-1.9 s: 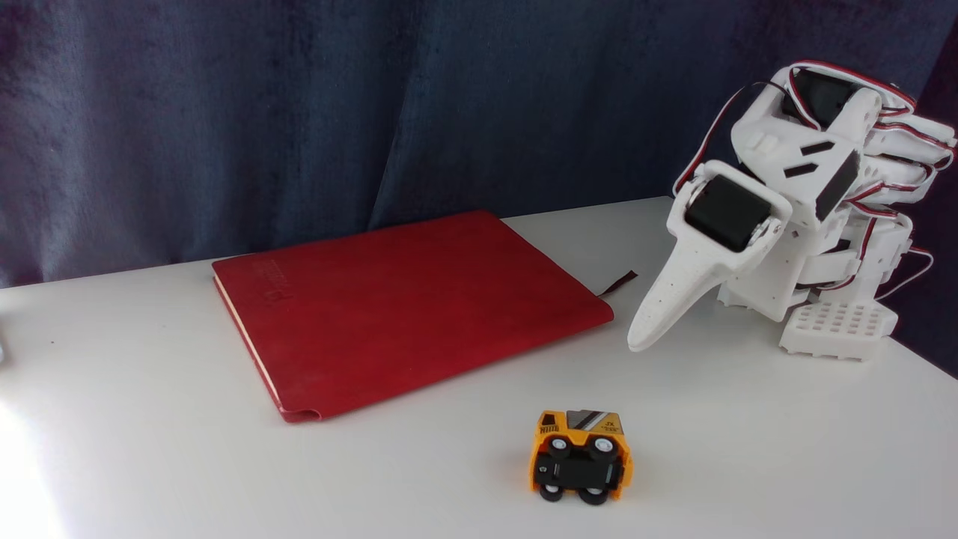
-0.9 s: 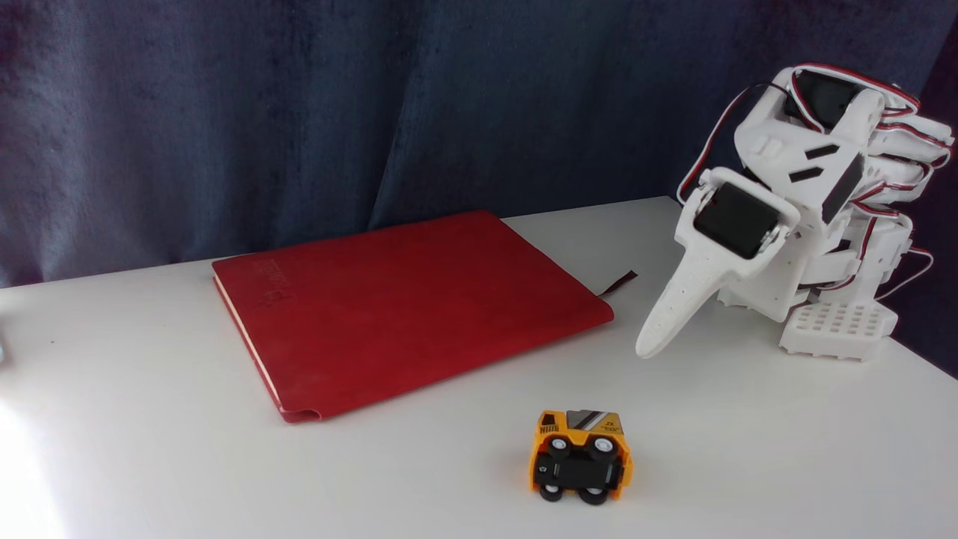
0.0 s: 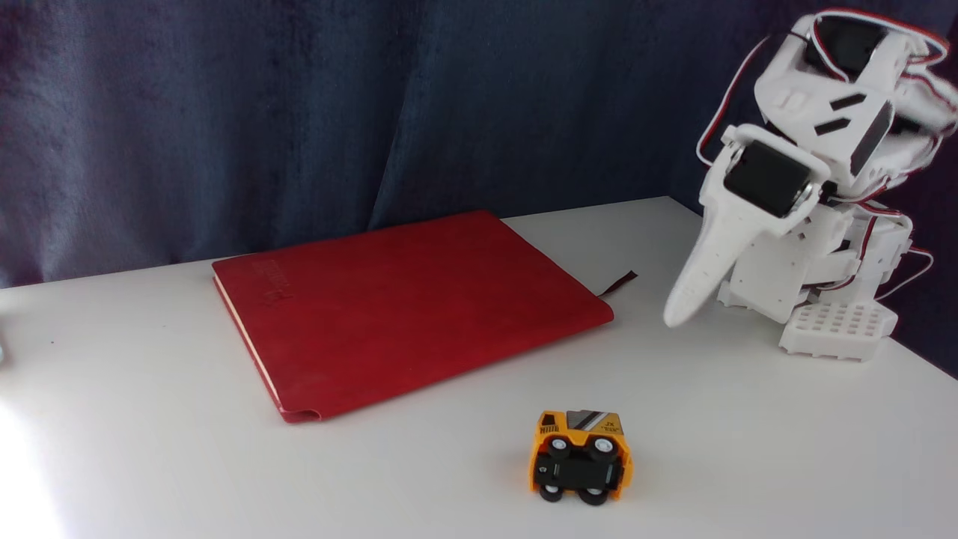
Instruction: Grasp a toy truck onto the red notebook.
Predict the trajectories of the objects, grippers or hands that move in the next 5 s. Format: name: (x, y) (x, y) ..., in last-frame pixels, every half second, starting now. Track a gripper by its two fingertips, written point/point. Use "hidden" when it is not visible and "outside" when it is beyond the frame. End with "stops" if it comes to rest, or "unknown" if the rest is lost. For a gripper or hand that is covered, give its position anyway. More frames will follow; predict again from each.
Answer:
yellow toy truck: (581, 455) (581, 455) (581, 455) (580, 455) (580, 455) (586, 455) (592, 455) (590, 431) (585, 354) (538, 269) (480, 223)
gripper: (667, 321)/(670, 319) (692, 348)/(702, 360) (639, 364)/(649, 379) (578, 389)/(582, 410) (615, 436)/(630, 480) (583, 434)/(593, 482) (560, 424)/(562, 443) (584, 418)/(587, 433) (584, 353)/(586, 364) (536, 232)/(534, 237) (472, 190)/(465, 192)

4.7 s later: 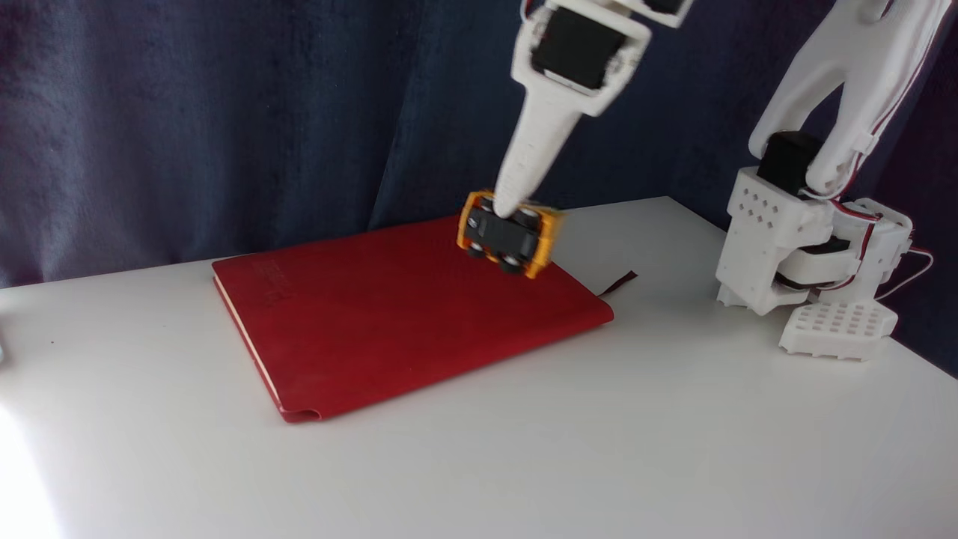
yellow toy truck: (509, 234) (461, 216) (451, 232) (441, 248) stops
gripper: (509, 208)/(504, 212) (457, 195)/(449, 198) (434, 222)/(424, 227) (429, 221)/(405, 234) (469, 200)/(453, 210) (594, 260)/(593, 267) (675, 369)/(676, 372) (700, 379)/(702, 382) (689, 366)/(689, 367) (686, 359)/(687, 358) (684, 368)/(685, 368)

